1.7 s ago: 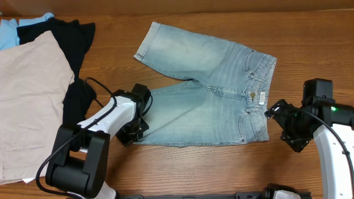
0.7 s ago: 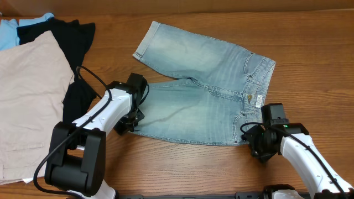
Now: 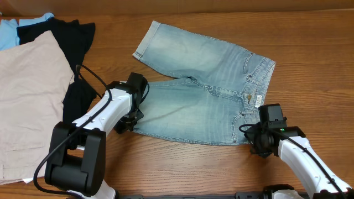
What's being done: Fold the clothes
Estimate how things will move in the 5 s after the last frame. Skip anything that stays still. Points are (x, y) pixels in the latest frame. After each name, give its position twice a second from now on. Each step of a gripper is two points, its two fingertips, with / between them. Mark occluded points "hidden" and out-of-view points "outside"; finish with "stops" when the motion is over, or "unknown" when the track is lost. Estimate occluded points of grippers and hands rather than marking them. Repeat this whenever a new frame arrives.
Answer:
light blue denim shorts: (207, 90) (205, 83) (204, 78) (205, 82) (205, 83) (206, 82) (207, 81) (208, 81) (208, 81) (215, 88) (220, 93)
robot's left gripper: (123, 127)/(123, 126) (118, 116)/(118, 116) (108, 80)/(108, 80) (108, 83)/(108, 83) (132, 52)/(132, 52) (147, 44)/(147, 44) (140, 31)/(162, 18) (138, 35)/(163, 29) (140, 42)/(166, 39) (138, 42)/(164, 42) (151, 45)/(174, 49)
robot's right gripper: (249, 136)/(255, 145) (250, 141)/(251, 142) (264, 115)/(265, 116) (266, 134)/(267, 135) (263, 132)/(264, 133) (267, 117)/(267, 117) (267, 86)/(279, 103) (259, 86)/(276, 106) (231, 96)/(249, 108) (236, 110)/(256, 125) (253, 79)/(273, 98)

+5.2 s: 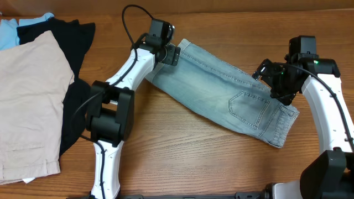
light blue denim shorts: (220, 93) (220, 93) (220, 93) (220, 93) (220, 89) (221, 88) (222, 83) (224, 84) (223, 84) (223, 84) (206, 86)
robot's left gripper: (156, 48)/(176, 53) (163, 46)/(175, 50) (169, 49)/(172, 50) (172, 48)/(172, 48) (175, 33)/(175, 33) (179, 30)/(179, 30) (181, 18)/(181, 18) (171, 28)/(194, 34) (157, 42)/(179, 47) (154, 49)/(177, 55) (125, 74)/(149, 73)

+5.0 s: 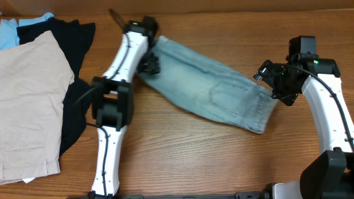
light blue denim shorts: (206, 86) (180, 87) (180, 87) (180, 87) (180, 87) (180, 87) (180, 87) (190, 87) (203, 87) (216, 87) (220, 87)
robot's left gripper: (125, 74)/(149, 73) (103, 89)/(127, 85) (105, 74)/(130, 73) (119, 56)/(120, 56) (123, 71)/(123, 71) (124, 69)/(125, 69) (124, 69)/(125, 69) (125, 73)/(125, 73) (125, 74)/(125, 74) (132, 71)/(132, 71) (156, 66)/(162, 67)
robot's right gripper: (255, 78)/(277, 96) (251, 83)/(273, 99) (239, 96)/(259, 110) (239, 97)/(259, 111) (243, 98)/(263, 113) (241, 99)/(260, 113) (231, 98)/(251, 111) (237, 100)/(246, 107) (241, 102)/(241, 102) (279, 89)/(279, 89) (286, 87)/(286, 87)

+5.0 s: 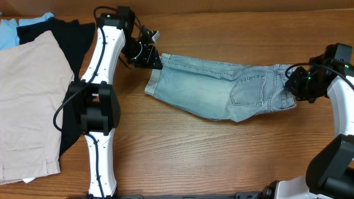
light blue denim shorts: (220, 87) (220, 87) (218, 87) (198, 83) (189, 83) (189, 84) (187, 84) (180, 84) (164, 83) (150, 83) (149, 85)
robot's left gripper: (156, 66)/(162, 67) (162, 79)/(162, 79) (161, 80)/(161, 80) (162, 80)/(162, 80) (163, 80)/(163, 80) (163, 80)/(164, 80) (160, 80)/(174, 77) (133, 75)/(156, 71) (118, 53)/(143, 48) (108, 51)/(132, 44) (107, 51)/(132, 44)
robot's right gripper: (286, 87)/(286, 87) (286, 87)/(286, 87) (277, 82)/(277, 82) (211, 65)/(211, 65) (187, 69)/(187, 69) (177, 68)/(177, 68) (172, 71)/(172, 71) (168, 72)/(168, 72) (161, 67)/(161, 67) (138, 75)/(144, 75) (145, 80)/(169, 81)

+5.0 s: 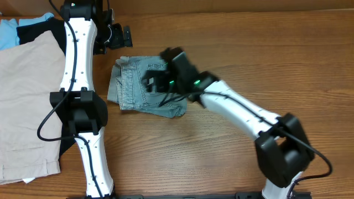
light blue denim shorts: (149, 85) (149, 85) (150, 84) (151, 82) (189, 76) (189, 76) (189, 76) (189, 76) (188, 75) (205, 66) (238, 52)
robot's right gripper: (145, 80)/(169, 81) (173, 78)/(194, 86) (175, 94)/(181, 97) (187, 90)/(187, 90) (241, 63)/(249, 69) (211, 73)/(227, 84) (196, 86)/(211, 100) (179, 94)/(193, 108) (182, 98)/(185, 100) (212, 87)/(213, 89) (268, 52)/(273, 55)

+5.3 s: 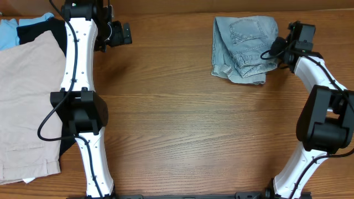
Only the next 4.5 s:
light blue denim shorts: (243, 49) (243, 49) (240, 49) (240, 49) (240, 49) (246, 48) (252, 47) (257, 48) stops
robot's right gripper: (275, 46)/(283, 49) (260, 53)/(271, 58) (244, 52)/(260, 56) (245, 58)/(263, 65) (236, 67)/(249, 72) (237, 69)/(250, 76) (269, 59)/(281, 69) (268, 60)/(282, 69) (237, 44)/(255, 48) (225, 53)/(241, 54)

